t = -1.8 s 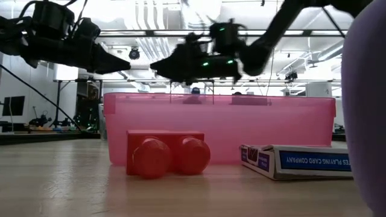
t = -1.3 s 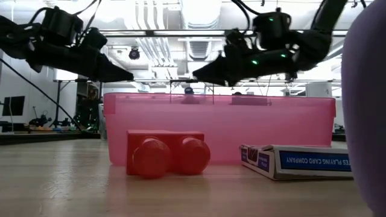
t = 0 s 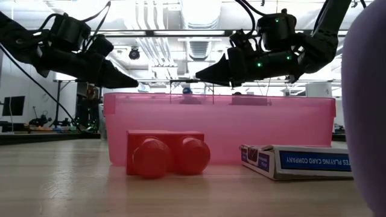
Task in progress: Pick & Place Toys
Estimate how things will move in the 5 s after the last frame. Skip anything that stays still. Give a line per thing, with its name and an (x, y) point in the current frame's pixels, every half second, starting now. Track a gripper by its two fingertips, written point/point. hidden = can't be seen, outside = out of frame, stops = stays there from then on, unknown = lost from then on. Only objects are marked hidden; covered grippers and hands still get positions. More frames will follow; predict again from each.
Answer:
pink plastic bin: (220, 129) (220, 129) (220, 129) (220, 129) (220, 129) (220, 129) (220, 129) (220, 129) (224, 129) (224, 129) (238, 129)
robot's left gripper: (138, 85)/(137, 84) (139, 83)/(136, 78) (123, 72)/(102, 60) (111, 54)/(85, 35) (108, 41)/(79, 21) (132, 72)/(90, 53) (132, 90)/(78, 71) (134, 104)/(91, 84) (158, 121)/(142, 116) (161, 120)/(148, 112) (177, 136)/(169, 136)
robot's right gripper: (196, 75)/(200, 79) (196, 78)/(201, 82) (198, 81)/(198, 85) (186, 65)/(183, 74) (187, 43)/(185, 52) (216, 50)/(215, 59) (226, 45)/(224, 54) (225, 50)/(224, 59) (225, 52)/(224, 61) stops

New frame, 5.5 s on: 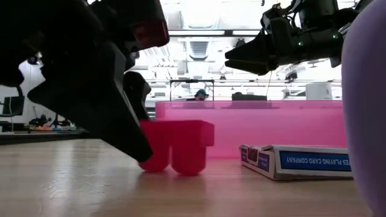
red toy block: (175, 146) (179, 147) (185, 146) (180, 134) (164, 81) (150, 38) (149, 59) (152, 85) (155, 110) (153, 123) (153, 124)
robot's left gripper: (158, 153)/(144, 161) (166, 146)/(154, 155) (171, 141)/(165, 147) (164, 140)/(155, 147) (154, 75)/(146, 72) (143, 35)/(138, 28) (146, 66)/(145, 63) (147, 91)/(150, 90) (150, 107)/(154, 106) (151, 98)/(157, 96) (146, 67)/(145, 61)
robot's right gripper: (225, 56)/(225, 64) (225, 56)/(225, 64) (225, 57)/(225, 65) (225, 59)/(225, 66) (225, 60)/(225, 67) (225, 60)/(225, 67) (220, 69)/(221, 75) (206, 69)/(210, 71) (203, 82)/(208, 83) stops

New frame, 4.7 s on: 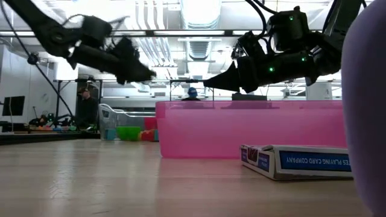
robot's left gripper: (152, 80)/(156, 75) (141, 70)/(137, 64) (133, 62)/(125, 55) (129, 67)/(120, 59) (128, 76)/(120, 69) (127, 79)/(120, 73) (127, 82)/(122, 76) (127, 85)/(122, 80) stops
robot's right gripper: (204, 84)/(208, 84) (203, 83)/(207, 83) (203, 73)/(202, 78) (221, 75)/(220, 81) (229, 66)/(226, 74) (248, 60)/(245, 69) (248, 70)/(247, 78) (242, 75)/(242, 83) (249, 102)/(256, 102) (276, 114)/(279, 108) (286, 140)/(286, 133)

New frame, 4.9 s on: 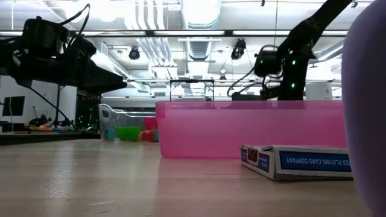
robot's right gripper: (286, 135)/(287, 128) (287, 145)/(286, 140) (288, 139)/(288, 139) (288, 119)/(288, 119) (281, 117)/(281, 117) (276, 134)/(277, 132) (281, 147)/(284, 141) (277, 147)/(280, 144) (272, 142)/(272, 144) (269, 121)/(269, 123) (280, 138)/(280, 137)

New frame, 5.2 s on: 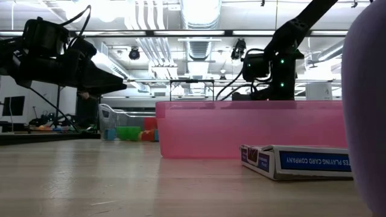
robot's right gripper: (284, 141)/(285, 139) (284, 132)/(284, 129) (269, 131)/(268, 129) (270, 139)/(268, 136) (273, 148)/(271, 144) (272, 146)/(272, 146) (271, 135)/(271, 135) (269, 123)/(269, 123) (269, 123)/(270, 120) (257, 124)/(259, 122) (254, 123)/(254, 123)

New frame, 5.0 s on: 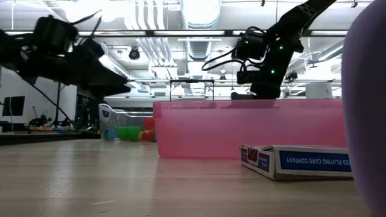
red toy block: (153, 124) (153, 124) (153, 124) (153, 124) (144, 125) (140, 125) (138, 124) (130, 124) (123, 125) stops
clear plastic bin with toys: (146, 124) (146, 124) (147, 124) (147, 124) (140, 124) (137, 124) (137, 123) (134, 123) (130, 122) stops
robot's left gripper: (130, 91)/(127, 83) (155, 103)/(155, 103) (173, 124)/(173, 124) (179, 133)/(179, 133) (181, 132)/(181, 132) (181, 132)/(181, 132) (186, 128)/(186, 128) (189, 134)/(189, 134) (188, 118)/(188, 118) (176, 69)/(176, 69) (139, 75)/(139, 75)
robot's right gripper: (254, 123)/(254, 123) (248, 132)/(248, 132) (243, 142)/(243, 142) (239, 142)/(239, 142) (231, 139)/(231, 139) (222, 134)/(222, 134) (232, 136)/(232, 136) (235, 140)/(235, 140) (224, 125)/(224, 125) (215, 92)/(215, 92) (248, 98)/(248, 98)

